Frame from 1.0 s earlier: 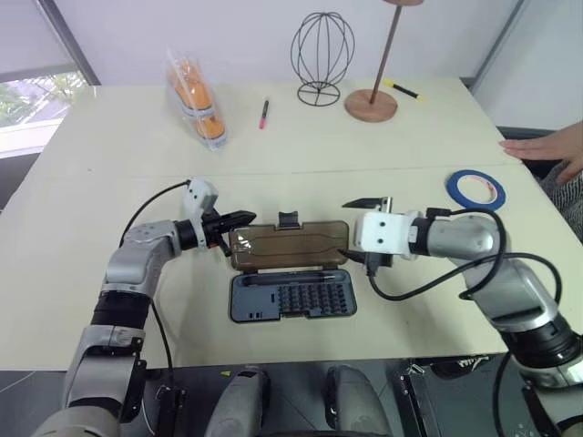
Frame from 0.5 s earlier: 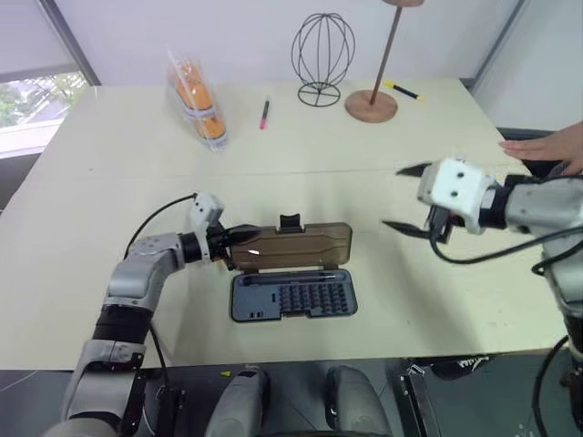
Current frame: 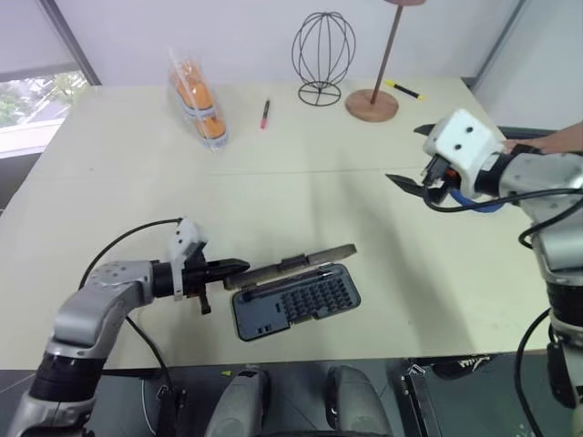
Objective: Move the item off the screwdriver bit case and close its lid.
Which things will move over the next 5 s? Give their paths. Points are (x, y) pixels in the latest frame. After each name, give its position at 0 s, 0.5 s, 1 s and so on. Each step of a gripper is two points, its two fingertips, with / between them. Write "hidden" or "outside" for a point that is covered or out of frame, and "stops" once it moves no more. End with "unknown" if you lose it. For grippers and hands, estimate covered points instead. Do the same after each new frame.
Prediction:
left gripper: (250, 264)/(249, 267) (247, 284)/(246, 287) (253, 277)/(252, 280) (264, 231)/(263, 233) (291, 244)/(289, 247) (304, 257)/(301, 259) (313, 267)/(310, 269) (308, 267)/(305, 270) (304, 269)/(302, 271) (307, 267)/(305, 270) (308, 255)/(305, 258)
right gripper: (413, 130)/(385, 175) (394, 153)/(369, 195) (356, 215)/(341, 247) (321, 295)/(320, 298) (313, 351)/(313, 355) (302, 331)/(302, 335) (290, 315)/(290, 318) (281, 313)/(281, 317) (277, 314)/(277, 317) (275, 310)/(275, 314) (290, 300)/(290, 303)

